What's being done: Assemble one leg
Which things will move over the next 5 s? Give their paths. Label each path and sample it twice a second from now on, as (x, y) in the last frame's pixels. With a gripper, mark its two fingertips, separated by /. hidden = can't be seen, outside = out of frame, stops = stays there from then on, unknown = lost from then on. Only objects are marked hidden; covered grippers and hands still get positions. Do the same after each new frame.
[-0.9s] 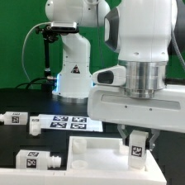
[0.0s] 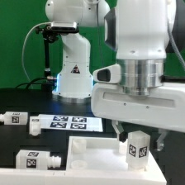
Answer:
gripper: (127, 142)/(153, 148) (124, 143)/(158, 144) (125, 146)/(155, 143) (133, 145)/(148, 145) (134, 143)/(145, 148) (132, 142)/(145, 150) (121, 143)/(154, 148) (126, 146)/(160, 145) (133, 146)/(149, 146) (132, 145)/(145, 149) (134, 145)/(140, 150)

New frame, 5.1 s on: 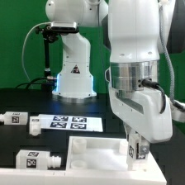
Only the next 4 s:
white table leg with tags: (137, 153) (138, 153) (138, 153) (140, 153) (139, 153) (137, 154) (136, 154) (132, 153) (132, 154)
white square tabletop: (107, 157) (107, 157) (106, 157) (107, 156) (107, 157) (106, 157) (105, 156) (102, 153) (102, 156)
gripper: (134, 145)/(140, 150) (126, 143)/(155, 149) (125, 148)/(158, 148) (131, 149)/(149, 149) (134, 148)/(148, 151) (138, 148)/(145, 153) (140, 148)/(145, 153) (141, 149)/(137, 154) (143, 146)/(136, 157)

